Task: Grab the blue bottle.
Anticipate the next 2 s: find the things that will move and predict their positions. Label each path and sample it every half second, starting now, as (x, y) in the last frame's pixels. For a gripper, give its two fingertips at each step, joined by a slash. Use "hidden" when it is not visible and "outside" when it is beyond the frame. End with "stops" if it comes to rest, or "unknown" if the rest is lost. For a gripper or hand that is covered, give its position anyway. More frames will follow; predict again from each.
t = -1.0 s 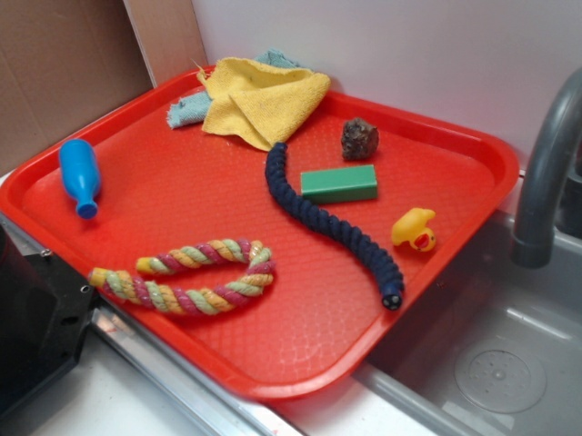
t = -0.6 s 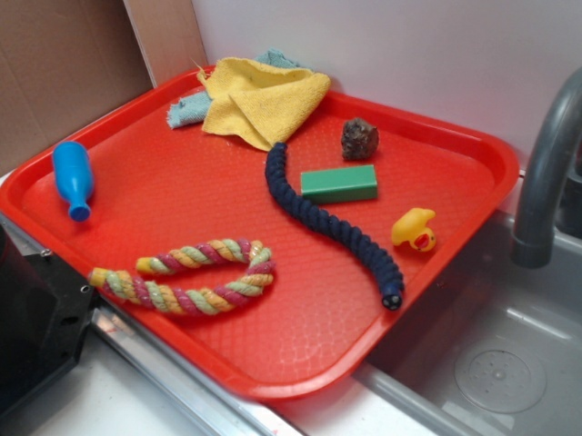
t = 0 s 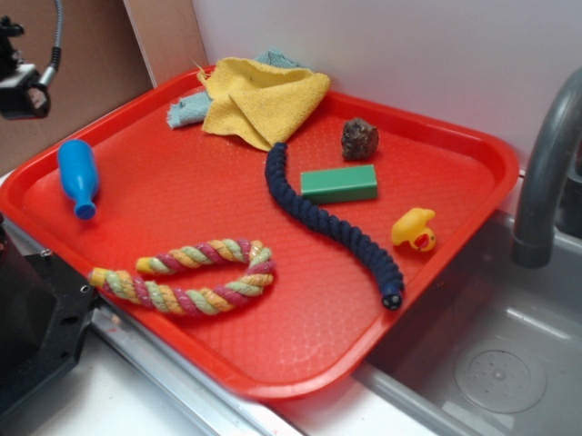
blue plastic bottle: (78, 175) (79, 176) (77, 178) (58, 114) (38, 49)
robot's right gripper: outside/(31, 112) (15, 132)/(84, 125) (53, 179)/(117, 174) (62, 164)/(110, 170) (73, 44)/(119, 56)

